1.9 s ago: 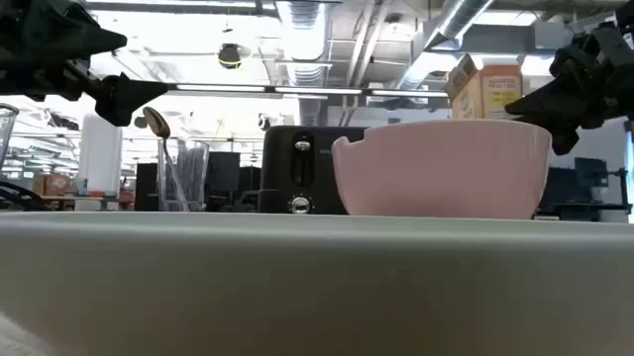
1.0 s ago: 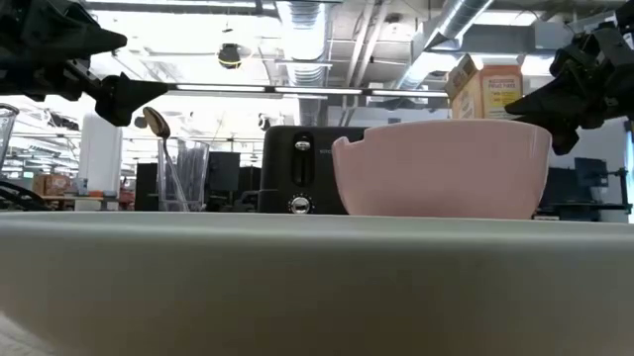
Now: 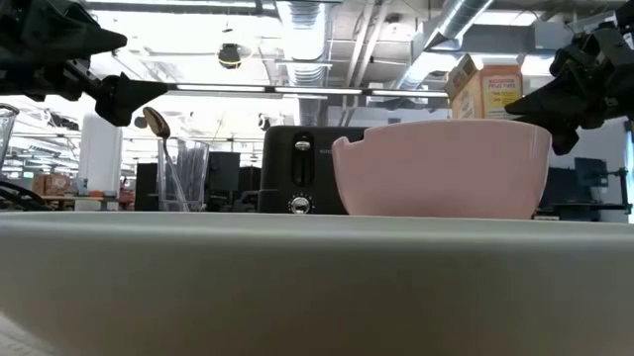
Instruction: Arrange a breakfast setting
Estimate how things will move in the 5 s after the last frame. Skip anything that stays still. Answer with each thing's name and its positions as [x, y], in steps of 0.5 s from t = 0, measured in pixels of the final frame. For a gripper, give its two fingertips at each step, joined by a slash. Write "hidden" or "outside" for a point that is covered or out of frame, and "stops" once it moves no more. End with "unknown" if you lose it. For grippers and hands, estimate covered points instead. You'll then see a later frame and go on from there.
robot's left gripper: [164, 87]/[126, 49] [167, 88]/[137, 53] [161, 88]/[156, 66] [149, 74]/[164, 63] [154, 63]/[169, 63] [168, 54]/[178, 54] [165, 53]/[165, 76] [165, 83]/[154, 113] [165, 103]/[155, 131] [163, 111]/[156, 128] [163, 111]/[160, 123]

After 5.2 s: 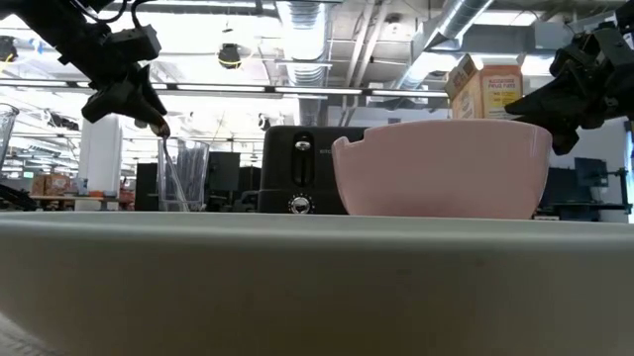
metal spoon: [170, 163] [170, 163] [171, 163] [173, 154] [179, 109] [182, 75] [192, 69] [169, 92] [144, 127] [151, 152] [165, 172]
robot's left gripper: [163, 112]/[160, 121] [162, 115]/[161, 118] [163, 115]/[163, 115] [164, 106]/[164, 106] [164, 64]/[164, 64] [166, 17]/[166, 17] [185, 17]/[185, 17] [194, 38]/[194, 38] [199, 65]/[199, 65] [220, 90]/[220, 90] [252, 114]/[252, 114]

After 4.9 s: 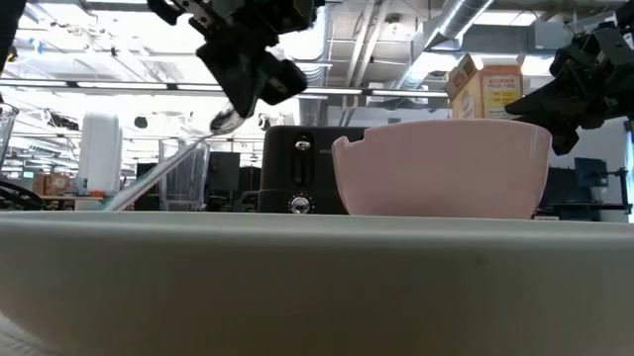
metal spoon: [162, 169] [174, 184] [176, 193] [176, 222] hidden hidden hidden hidden hidden hidden hidden
robot's left gripper: [244, 112]/[244, 112] [260, 142]/[260, 142] [262, 149]/[259, 147] [263, 149]/[257, 146] [259, 127]/[254, 124] [211, 75]/[208, 71] [126, 47]/[124, 44] [0, 8]/outside outside outside outside

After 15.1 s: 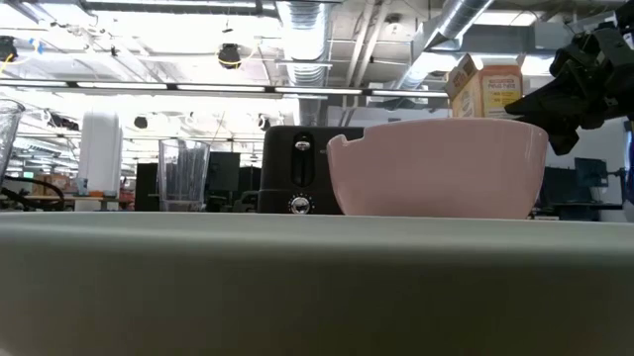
red apple: hidden hidden hidden hidden [34, 7] [143, 33] [201, 46] [246, 55] [236, 108] [228, 115] [200, 146]
robot's left gripper: outside outside outside outside [50, 36]/outside [177, 60]/outside [237, 46]/outside [273, 67]/[259, 11] [274, 113]/[252, 61] [279, 106]/[253, 44] [281, 116]/[256, 55]

